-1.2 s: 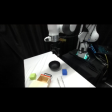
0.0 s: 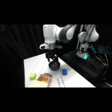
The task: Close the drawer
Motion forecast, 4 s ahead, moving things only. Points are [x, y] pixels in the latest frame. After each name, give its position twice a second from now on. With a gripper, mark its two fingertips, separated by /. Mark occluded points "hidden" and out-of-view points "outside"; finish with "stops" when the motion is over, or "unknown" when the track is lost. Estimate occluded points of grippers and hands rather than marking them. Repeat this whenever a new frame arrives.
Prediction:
wooden drawer with black handle: [44, 80] [44, 80] [44, 80] [44, 80] [43, 81] [39, 86] stops
black robot gripper: [49, 62]/[55, 65] [49, 67]/[56, 69] [48, 70]/[55, 72] [48, 74]/[54, 76] [44, 78]/[52, 80] [42, 82]/[50, 86] [44, 77]/[52, 80] [45, 72]/[54, 75] [47, 67]/[56, 70]

